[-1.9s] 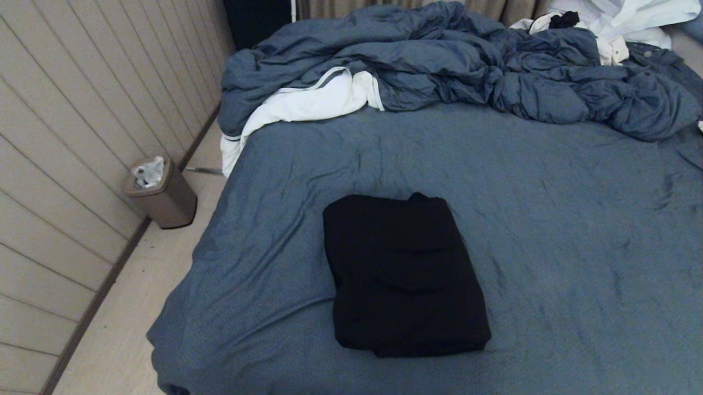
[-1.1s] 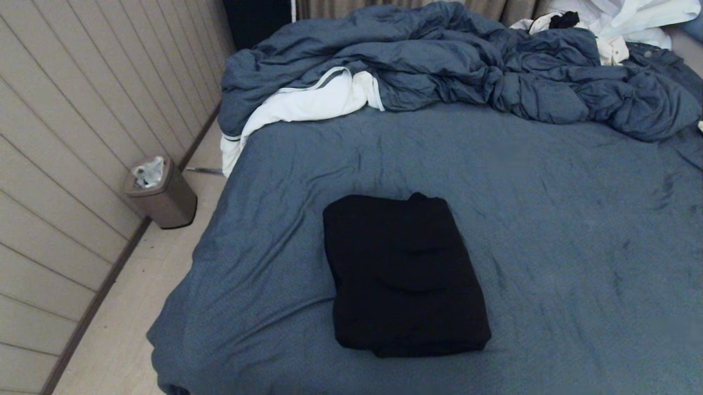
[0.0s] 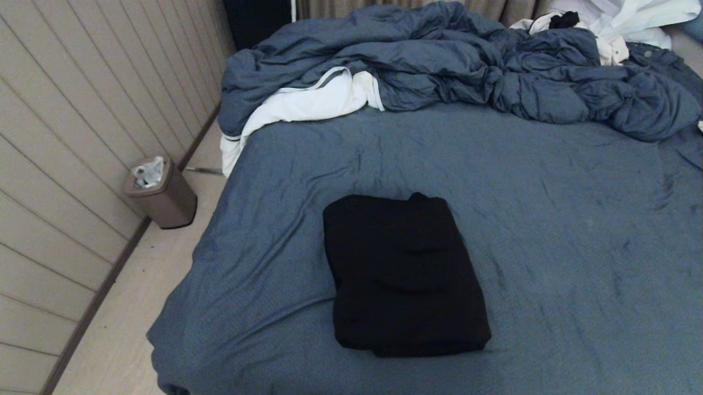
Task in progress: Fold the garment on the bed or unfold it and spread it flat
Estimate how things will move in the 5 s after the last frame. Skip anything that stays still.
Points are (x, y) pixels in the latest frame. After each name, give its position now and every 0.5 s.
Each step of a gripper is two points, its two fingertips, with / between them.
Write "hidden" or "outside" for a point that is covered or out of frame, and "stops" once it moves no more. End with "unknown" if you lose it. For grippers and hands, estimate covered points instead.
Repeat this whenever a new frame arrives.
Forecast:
robot's right gripper: outside outside outside (473, 184)/(475, 184) (386, 243)/(388, 242) (359, 288)/(376, 268) (336, 310)/(367, 271) (326, 302)/(361, 265) (331, 303)/(367, 266) (342, 289)/(369, 265) (360, 255)/(362, 253)

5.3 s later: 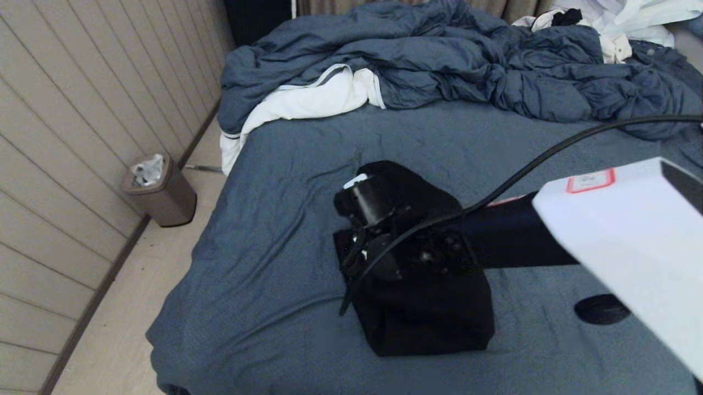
black hoodie: (416, 264) (443, 268) (451, 271) (455, 271) (458, 268) (464, 265) (469, 267) (478, 272) stops
robot's left gripper: outside outside outside outside outside outside outside outside outside outside (81, 367)/(83, 367)
robot's right gripper: (386, 225)/(389, 223) (488, 188)/(491, 187) (545, 215)/(549, 214) (554, 223)/(558, 222) (567, 222)/(570, 222) (573, 227)/(607, 224) (613, 220)/(675, 222) (682, 224)/outside (680, 229)/outside (622, 200)/(623, 200) (572, 154)/(573, 155)

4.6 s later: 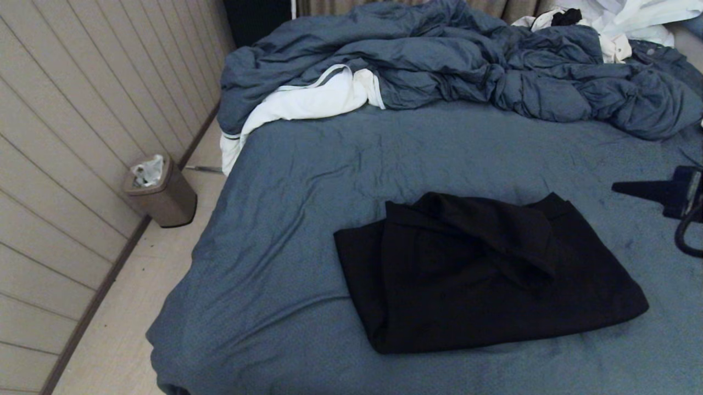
black hoodie: (480, 273) (480, 273) (480, 273) (480, 273) (480, 273) (480, 273) (480, 273) (473, 273) (453, 277) (416, 283) (391, 288)
robot's left gripper: outside (119, 358)/(125, 359) (281, 327)/(318, 320) (343, 313)/(396, 314) (340, 300)/(391, 299) (356, 290)/(405, 287) (363, 287)/(397, 285) (364, 280)/(365, 280) (329, 280)/(330, 280) (280, 281)/(282, 281) (248, 291)/(250, 291)
robot's right gripper: (613, 190)/(615, 190) (562, 152)/(563, 152) (547, 147)/(548, 147) (552, 140)/(553, 141) (555, 137)/(556, 137) (553, 141)/(554, 141) (548, 144)/(550, 145) stops

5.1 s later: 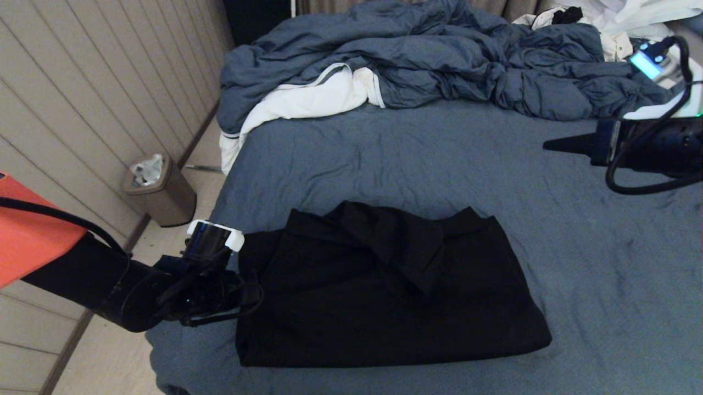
robot's left gripper: (248, 291)/(249, 291) (244, 291)/(262, 286) (220, 280)/(259, 268) (216, 267)/(237, 259) (228, 258)/(229, 258) (229, 269)/(230, 269) stops
robot's right gripper: (545, 148)/(546, 148) (544, 150)/(545, 150) (543, 150)/(544, 150) (541, 153)/(542, 153) (464, 206)/(466, 206) (439, 280)/(440, 279) (456, 318)/(457, 317) (434, 296)/(435, 295) (405, 239)/(406, 239) (399, 172)/(401, 172) (426, 144)/(428, 144)

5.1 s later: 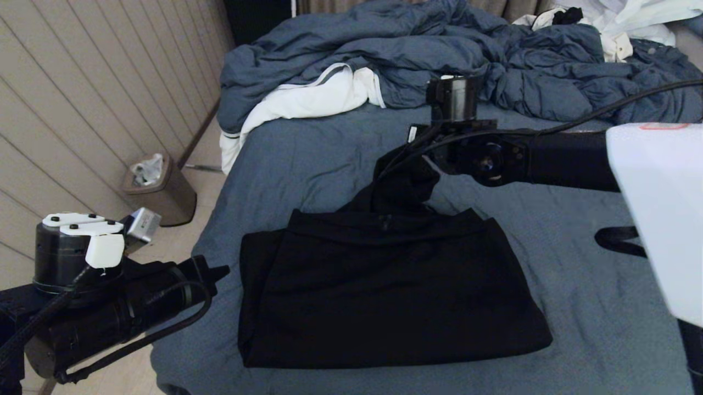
robot's left gripper: (226, 271)/(227, 271) (225, 270)/(226, 270) (226, 270)/(227, 270) (226, 273)/(227, 273) (228, 273)/(229, 273) (236, 281)/(236, 281) (238, 284)/(239, 284) (244, 274)/(245, 274) (267, 255)/(268, 254) (281, 253)/(282, 253) (273, 250)/(274, 249)
robot's right gripper: (431, 136)/(433, 136) (443, 131)/(445, 131) (439, 201)/(440, 201) (454, 216)/(456, 217) (475, 197)/(476, 197) (495, 204)/(496, 205) (485, 210)/(486, 210) (487, 213)/(488, 213) (489, 215)/(490, 216) (490, 219)/(491, 220) (494, 220)/(496, 220)

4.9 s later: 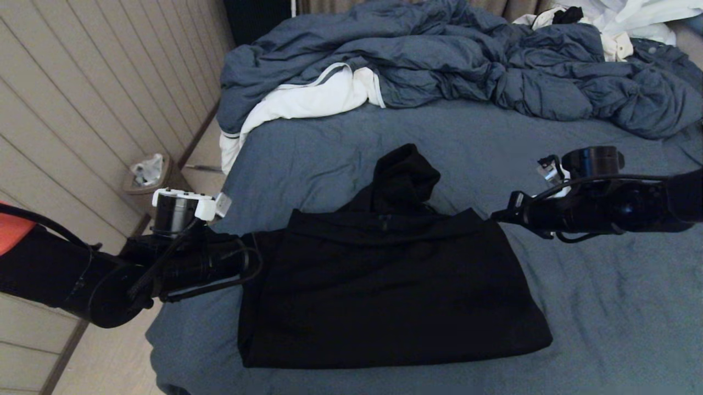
robot's left gripper: (274, 250)/(274, 250) (261, 254)/(280, 246) (247, 250)/(278, 236) (234, 256)/(269, 238) (234, 258)/(271, 239) (234, 260)/(272, 240) (238, 265)/(276, 246) (259, 257)/(297, 241) (279, 249)/(316, 239) (290, 240)/(326, 233) (295, 233)/(333, 229)
robot's right gripper: (494, 220)/(495, 220) (486, 217)/(504, 227) (484, 214)/(512, 230) (478, 211)/(510, 228) (464, 203)/(495, 219) (442, 206)/(474, 220) stops

